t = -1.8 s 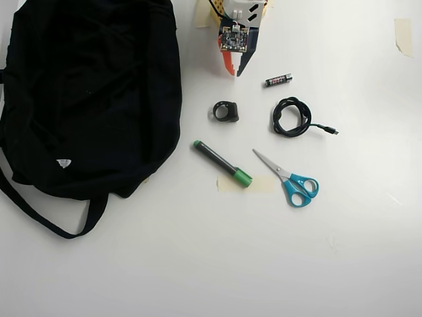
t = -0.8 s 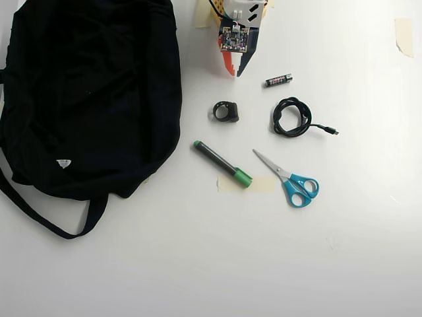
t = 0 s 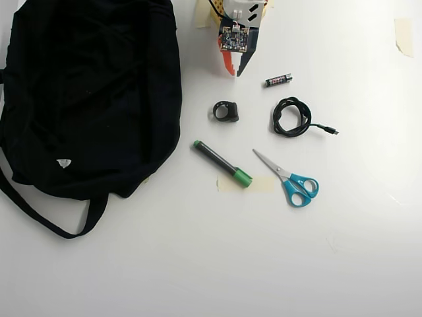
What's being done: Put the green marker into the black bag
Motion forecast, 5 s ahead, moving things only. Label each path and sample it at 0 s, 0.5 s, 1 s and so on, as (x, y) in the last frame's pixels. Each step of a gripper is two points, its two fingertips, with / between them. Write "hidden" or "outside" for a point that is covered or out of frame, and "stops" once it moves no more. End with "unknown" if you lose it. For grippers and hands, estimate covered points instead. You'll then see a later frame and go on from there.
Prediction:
gripper: (238, 74)/(238, 74) (238, 76)/(238, 76) (237, 90)/(237, 90) (238, 94)/(238, 94) (244, 93)/(244, 93) (249, 103)/(249, 103) (261, 126)/(261, 126) (266, 157)/(266, 157) (267, 180)/(267, 180) stops

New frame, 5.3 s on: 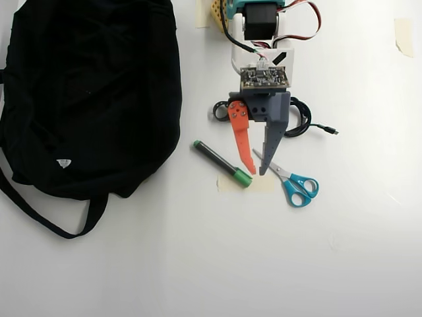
gripper: (259, 177)/(259, 177) (253, 152)/(253, 152) (250, 130)/(250, 130) (249, 119)/(249, 119) (251, 120)/(251, 120) (251, 127)/(251, 127) (254, 132)/(243, 139) (258, 132)/(244, 140) (257, 132)/(244, 140) (259, 131)/(247, 140) (237, 138)/(226, 147)

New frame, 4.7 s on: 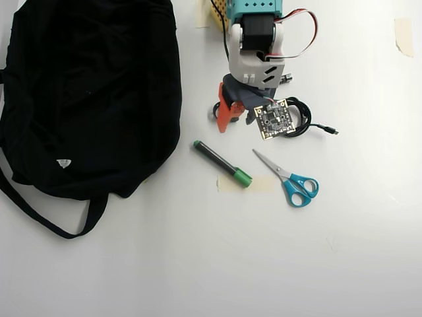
gripper: (247, 133)/(236, 142) (230, 139)/(220, 148) (226, 149)/(217, 159) (226, 148)/(217, 159) (226, 148)/(217, 160) (221, 152)/(210, 166) (222, 147)/(210, 164) (229, 150)/(218, 168) (229, 156)/(218, 173) (229, 154)/(218, 172) (223, 154)/(212, 171)

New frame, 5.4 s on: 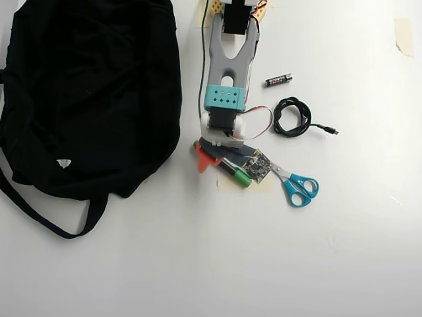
green marker: (223, 164) (223, 163) (223, 163) (223, 163) (224, 162) (225, 160) (226, 159) (229, 157) (233, 159) (236, 161) (240, 163)
gripper: (223, 155)/(212, 171) (221, 155)/(216, 163) (222, 155)/(216, 163) (222, 155)/(216, 163) (222, 155)/(219, 159) (222, 155)/(220, 158) (225, 154)/(222, 157) (227, 150)/(225, 154) (236, 158)/(233, 161) (245, 163)/(241, 166) (245, 156)/(241, 158)

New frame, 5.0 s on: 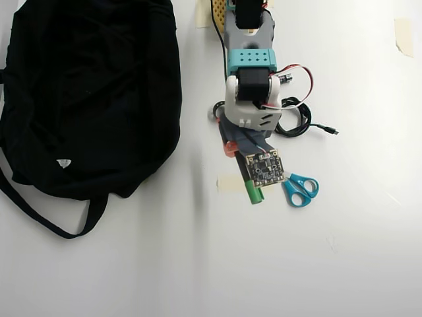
green marker: (240, 163) (240, 140) (236, 115) (212, 93) (168, 72) (114, 48) (80, 48) (92, 66) stops
gripper: (245, 156)/(241, 158) (245, 134)/(242, 136) (240, 116)/(236, 118) (214, 95)/(209, 96) (171, 77)/(166, 76) (111, 46)/(107, 43) (80, 45)/(70, 38) (127, 68)/(127, 68) (218, 82)/(217, 82) (236, 80)/(236, 80) (240, 78)/(240, 78)

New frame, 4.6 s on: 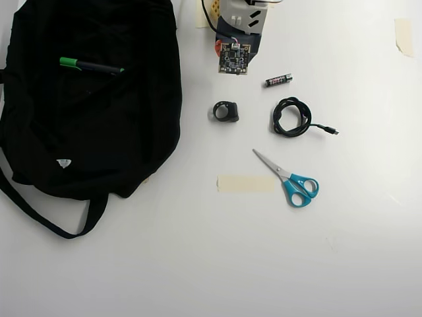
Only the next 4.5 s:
gripper: (236, 81)/(236, 81) (240, 77)/(240, 77) (246, 76)/(246, 76) (248, 71)/(248, 71) stops

